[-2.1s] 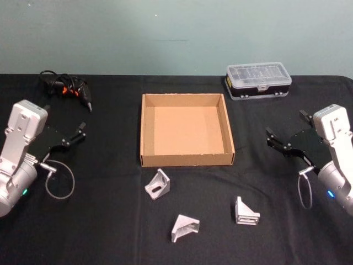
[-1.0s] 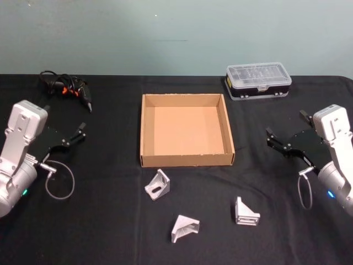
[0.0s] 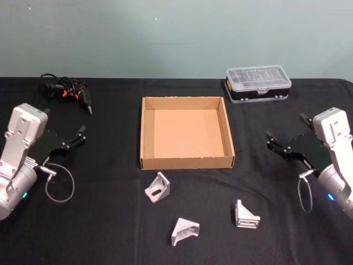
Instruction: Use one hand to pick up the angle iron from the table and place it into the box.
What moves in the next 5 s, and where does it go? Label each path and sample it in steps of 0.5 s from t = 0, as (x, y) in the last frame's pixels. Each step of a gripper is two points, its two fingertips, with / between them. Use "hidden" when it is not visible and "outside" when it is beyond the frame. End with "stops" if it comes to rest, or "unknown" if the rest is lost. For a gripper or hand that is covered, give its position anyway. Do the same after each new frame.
silver angle bracket: (246, 213) (246, 213) (246, 213) (246, 213) (246, 213) (246, 213) (246, 213) (246, 213) (246, 212) (247, 210) (244, 192)
robot's right gripper: (270, 132)/(301, 115) (270, 132)/(301, 115) (269, 135)/(300, 117) (269, 152)/(296, 126) (265, 190)/(282, 158) (262, 231)/(271, 195) (254, 238)/(262, 202) (249, 237)/(257, 202) (251, 229)/(255, 209) (255, 222)/(256, 218) (253, 207)/(254, 204)

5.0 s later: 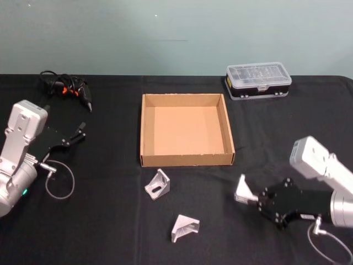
silver angle bracket: (244, 192) (229, 162) (214, 133) (207, 123) (205, 126) (205, 131) (206, 137) stops
robot's right gripper: (253, 207)/(254, 204) (238, 158)/(240, 155) (218, 133)/(220, 131) (207, 131)/(209, 129) (208, 133)/(210, 131) (207, 136)/(211, 132) (207, 129)/(222, 114) (215, 140)/(234, 114) (224, 173)/(238, 140) (216, 207)/(226, 171) (208, 231)/(216, 193)

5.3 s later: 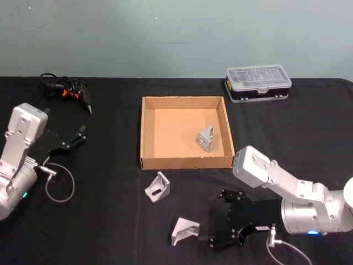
silver angle bracket: (184, 227) (184, 227) (184, 227) (184, 227) (186, 227) (191, 206) (199, 173) (197, 141) (187, 128) (181, 132) (180, 137)
robot's right gripper: (204, 237)/(212, 199) (195, 239)/(203, 202) (189, 241)/(197, 203) (189, 235)/(195, 211) (194, 226)/(196, 219) (199, 222)/(200, 219) (210, 176)/(212, 174) (210, 138)/(212, 135) (197, 129)/(198, 127) (187, 134)/(189, 132) (188, 136)/(190, 134)

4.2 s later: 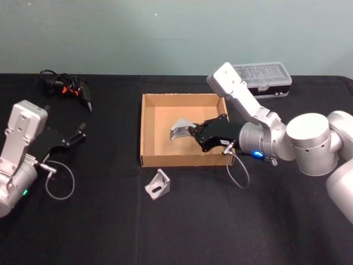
silver angle bracket: (181, 129) (181, 134) (180, 139) (182, 142) (185, 142) stops
robot's right gripper: (192, 131)/(194, 129) (187, 135)/(189, 133) (188, 137)/(190, 134) (186, 135)/(197, 123) (190, 128)/(212, 107) (183, 142)/(205, 118) (166, 170)/(189, 147) (158, 180)/(181, 158) (152, 185)/(175, 163) (150, 186)/(173, 165) (151, 187)/(169, 170)

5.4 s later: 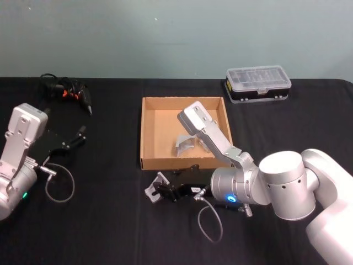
silver angle bracket: (158, 185) (156, 189) (171, 154) (190, 121) (200, 114) (192, 113) (187, 116) (185, 118) stops
robot's right gripper: (156, 184)/(166, 175) (162, 181)/(164, 179) (164, 157)/(166, 154) (198, 116)/(200, 114) (208, 107)/(210, 106) (197, 105)/(200, 104) (192, 108)/(194, 107) (190, 111)/(193, 109) (186, 114)/(199, 106) (184, 114)/(209, 97) (200, 107)/(228, 85)

